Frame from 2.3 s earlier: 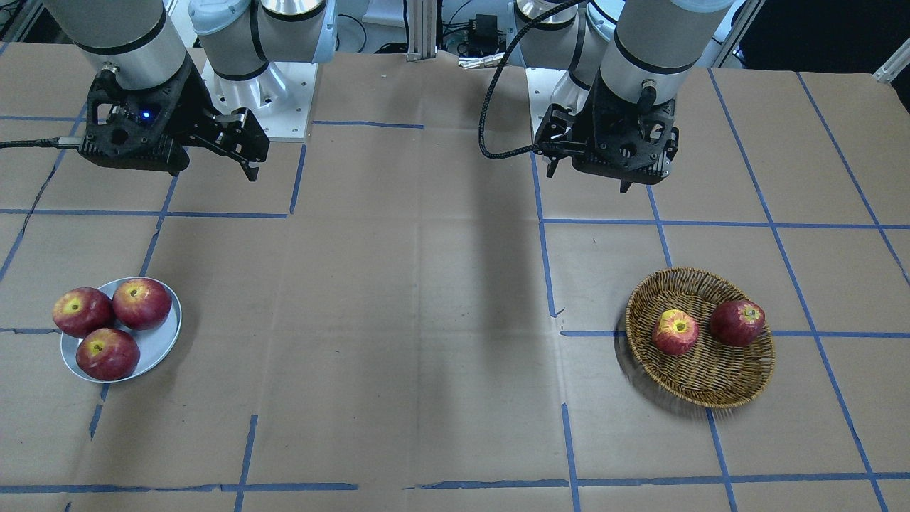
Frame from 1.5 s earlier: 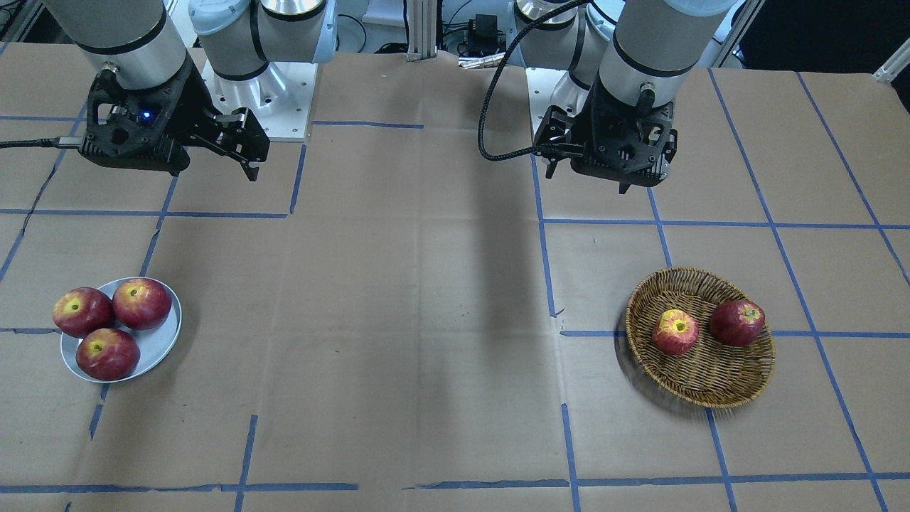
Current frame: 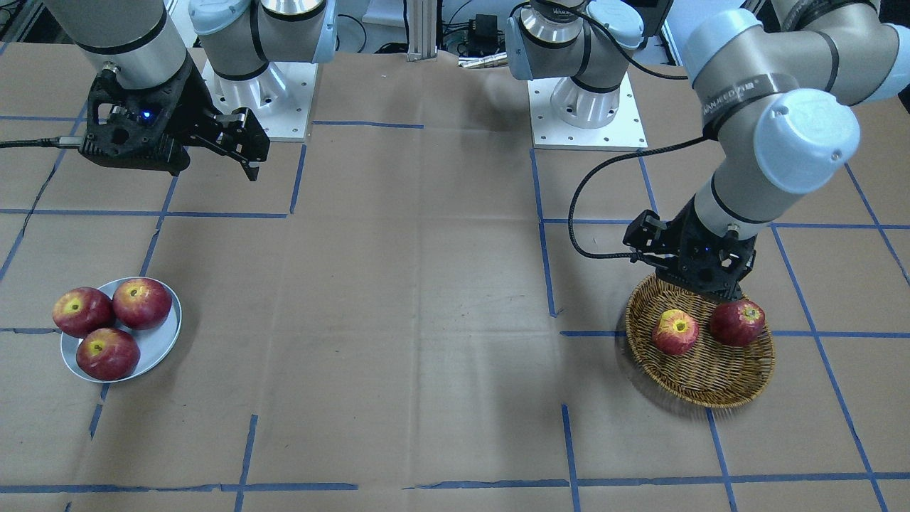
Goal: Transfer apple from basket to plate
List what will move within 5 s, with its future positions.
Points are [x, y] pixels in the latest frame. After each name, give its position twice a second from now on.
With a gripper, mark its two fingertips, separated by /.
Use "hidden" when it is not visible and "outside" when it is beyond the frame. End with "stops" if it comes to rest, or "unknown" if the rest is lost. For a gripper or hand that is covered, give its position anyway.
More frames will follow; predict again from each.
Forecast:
red-yellow apple: [675, 333] [675, 333] [675, 333] [675, 333] [675, 333] [645, 324] [598, 309] [551, 295] [490, 304] [425, 321] [423, 324]
robot's left gripper: [691, 282]/[634, 259] [709, 324]/[658, 295] [707, 341]/[660, 311] [702, 343]/[657, 315] [696, 347]/[652, 319] [689, 347]/[656, 325] [686, 336]/[655, 320] [573, 307]/[540, 298] [472, 308]/[440, 302] [440, 328]/[410, 322] [436, 329]/[407, 322]

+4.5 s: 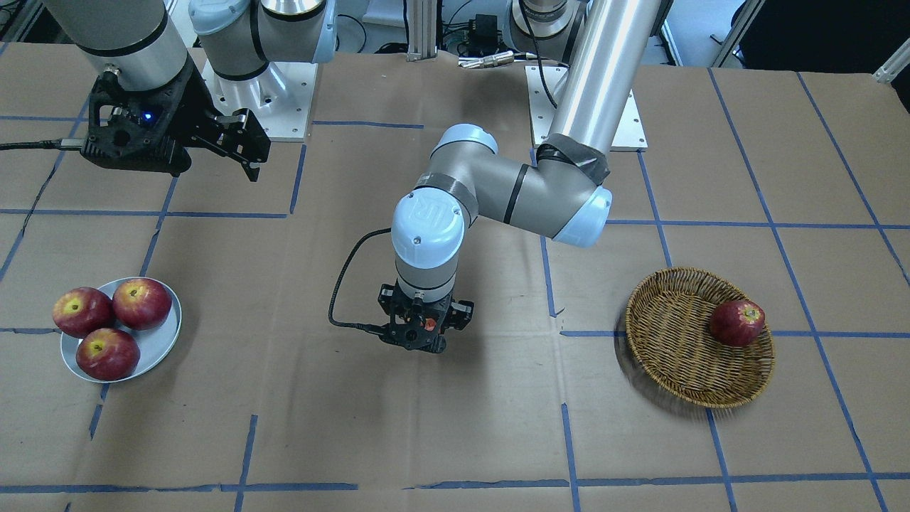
robot's left gripper: [440, 328]/[410, 321] [436, 329]/[407, 322] [435, 330]/[405, 324] [441, 330]/[397, 320] [448, 319]/[396, 308] [509, 280]/[447, 267] [598, 222]/[528, 206] [627, 189]/[552, 173] [636, 185]/[560, 170] stops
robot's right gripper: [253, 175]/[182, 171] [253, 175]/[182, 171] [252, 174]/[181, 172] [252, 173]/[181, 173] [252, 173]/[181, 173] [252, 174]/[181, 173] [254, 174]/[183, 173] [282, 190]/[212, 185] [365, 227]/[299, 222] [426, 275]/[365, 270] [440, 308]/[384, 304]

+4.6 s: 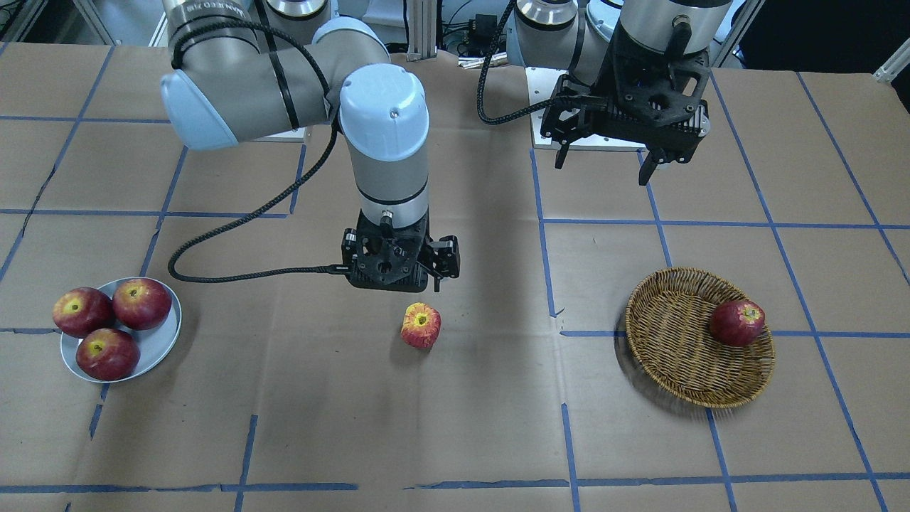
red-yellow apple: [421, 326] [421, 326] [421, 326] [416, 324] [367, 312] [318, 299] [254, 288] [130, 283] [67, 287] [78, 303] [83, 308]
robot's right gripper: [434, 286]/[375, 281] [440, 315]/[385, 311] [448, 324]/[397, 321] [447, 325]/[398, 323] [431, 333]/[400, 331] [410, 311]/[375, 308] [267, 285]/[227, 284] [118, 274]/[78, 274] [97, 295]/[60, 297] [108, 307]/[74, 309] [111, 308]/[75, 310]

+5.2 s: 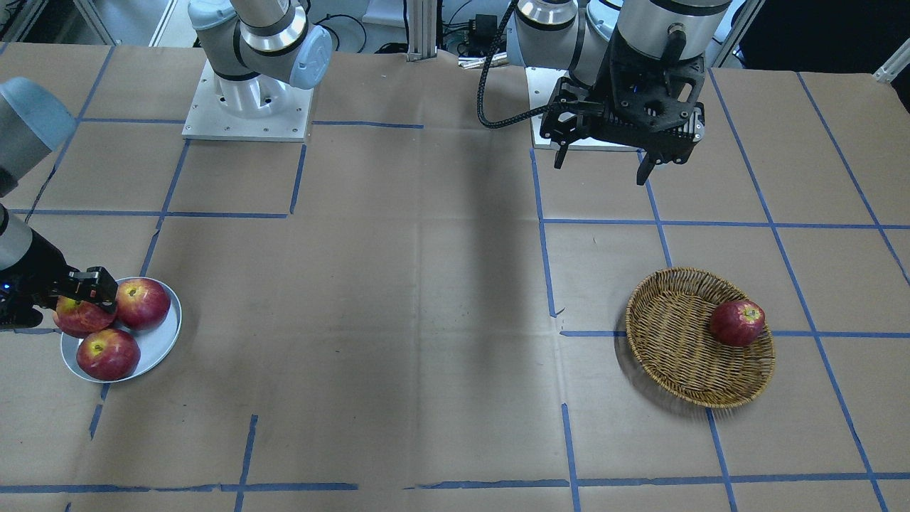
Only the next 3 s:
robot's right gripper: [112, 308]/[69, 311] [93, 296]/[27, 299] [94, 246]/[22, 253] [183, 197]/[108, 201] [229, 175]/[157, 172] [249, 180]/[176, 177] [250, 183]/[177, 180]

